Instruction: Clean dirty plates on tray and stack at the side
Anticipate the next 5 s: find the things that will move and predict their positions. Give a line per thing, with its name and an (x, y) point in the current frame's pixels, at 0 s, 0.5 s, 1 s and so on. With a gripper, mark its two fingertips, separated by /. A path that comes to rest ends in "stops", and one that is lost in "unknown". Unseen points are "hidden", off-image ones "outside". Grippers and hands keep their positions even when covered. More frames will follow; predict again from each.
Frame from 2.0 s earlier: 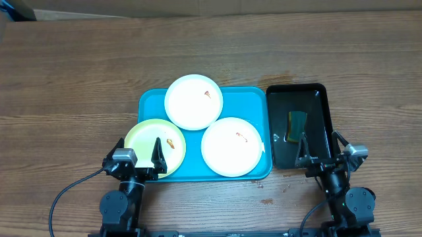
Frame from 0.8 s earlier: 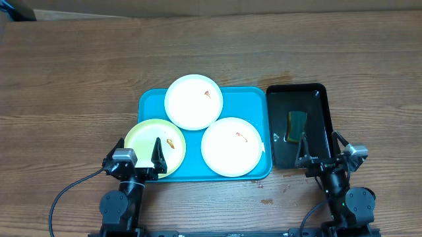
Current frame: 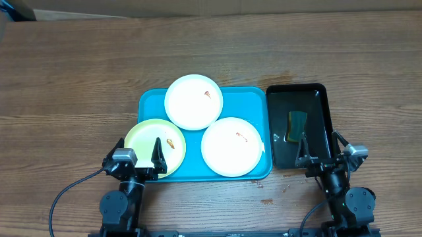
robot's left gripper: (123, 140)/(157, 139) (123, 140)/(157, 139) (125, 139)/(158, 138) (129, 141)/(163, 143) (150, 118)/(182, 122) (155, 147)/(175, 143) (150, 148)/(170, 144) (177, 152)/(195, 150) (194, 155)/(214, 155) (199, 157)/(214, 158) (199, 153)/(211, 153)
robot's right gripper: (301, 136)/(333, 134) (301, 136)/(333, 134) (301, 136)/(333, 134) (301, 136)/(333, 134) (301, 136)/(333, 134) (301, 136)/(333, 134) (302, 143)/(332, 142) (312, 131)/(352, 133) (301, 115)/(336, 118) (292, 118)/(322, 121) (292, 124)/(316, 126)

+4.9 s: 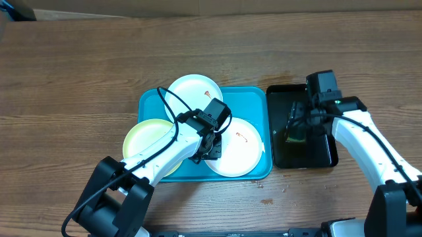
green and yellow sponge: (297, 127) (297, 127) (296, 128) (295, 128) (294, 129) (297, 131) (301, 132) (304, 136) (300, 139) (276, 135) (253, 132)
robot's right gripper: (294, 121)/(316, 123) (288, 137)/(311, 139) (296, 139)/(298, 140) (289, 125)/(309, 128) (288, 131)/(307, 133) (297, 137)/(302, 138) (305, 129)/(305, 129) (306, 138)/(307, 139) (307, 142)/(307, 142) (291, 140)/(291, 140) (255, 135)/(255, 135)

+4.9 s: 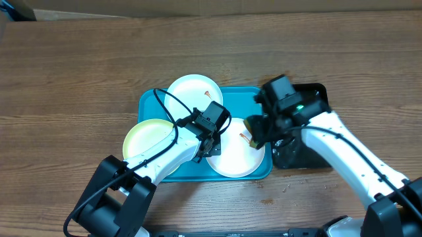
green and yellow sponge: (255, 132) (249, 136) (249, 136) (246, 136) (243, 142) (240, 149) (237, 157) (246, 129) (284, 124) (298, 132) (299, 133)
robot's right gripper: (258, 137)/(258, 137) (254, 137)/(254, 137) (256, 137)/(256, 137) (251, 138)/(251, 138) (245, 144)/(245, 144) (242, 150)/(242, 150) (237, 163)/(237, 163) (243, 137)/(243, 137) (289, 125)/(289, 125) (289, 133)/(312, 137) (290, 118)/(322, 124)

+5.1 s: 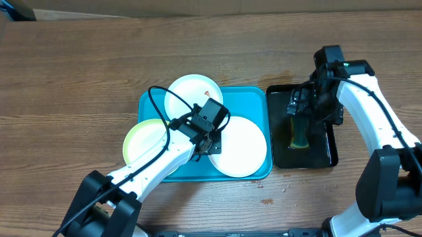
pinkish white plate: (237, 147) (237, 147) (240, 147) (236, 137) (240, 129) (243, 121) (259, 105) (272, 86) (285, 84) (297, 83) (310, 81)
robot's left gripper: (207, 145)/(207, 145) (202, 151)/(210, 151) (212, 149)/(212, 149) (207, 143)/(207, 143) (209, 135)/(209, 135) (212, 124)/(212, 124) (226, 107)/(226, 107) (242, 85)/(242, 85) (273, 83)/(273, 83) (300, 74)/(300, 74) (301, 71)/(301, 71)
robot's right gripper: (291, 116)/(322, 121) (294, 113)/(326, 118) (299, 112)/(331, 118) (299, 112)/(331, 118) (299, 112)/(331, 118) (296, 93)/(327, 100) (374, 92)/(397, 115) (399, 101)/(418, 128) stops

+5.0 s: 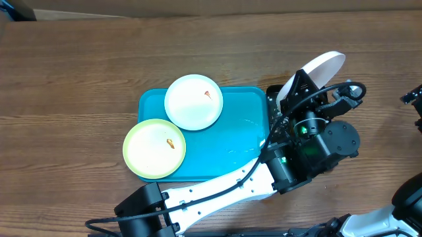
pinkish white plate: (310, 81) (301, 100) (232, 80) (147, 66) (90, 101) (88, 112) (87, 117) stops
white plate: (193, 102) (193, 102) (193, 102) (193, 102) (193, 102) (193, 102) (193, 102) (194, 103) (200, 108) (217, 121) (228, 127)
robot's left gripper: (301, 71)/(301, 71) (289, 88)/(289, 88) (258, 76)/(258, 76) (111, 78)/(111, 78) (64, 121)/(64, 121) (68, 131)/(82, 108) (136, 106)/(155, 97) (156, 108)/(169, 105) (170, 111)/(170, 111) (194, 120)/(194, 120) (197, 123)/(201, 123)

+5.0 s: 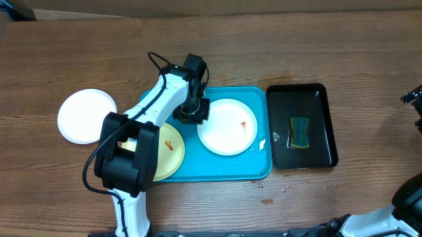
white plate: (228, 127) (229, 128) (229, 127) (229, 124) (225, 121) stops
green and yellow sponge: (299, 132) (299, 132) (299, 132) (299, 132) (299, 132) (299, 133) (300, 134) (300, 137) (301, 139) stops
robot's right gripper: (399, 101)/(418, 127) (399, 101)/(418, 127) (399, 101)/(418, 128) (388, 100)/(401, 129) (319, 106)/(338, 125) (291, 136)/(320, 141) (302, 143)/(303, 143) (284, 136)/(313, 139) (286, 134)/(311, 136) (298, 151)/(302, 151) (292, 136)/(304, 137)

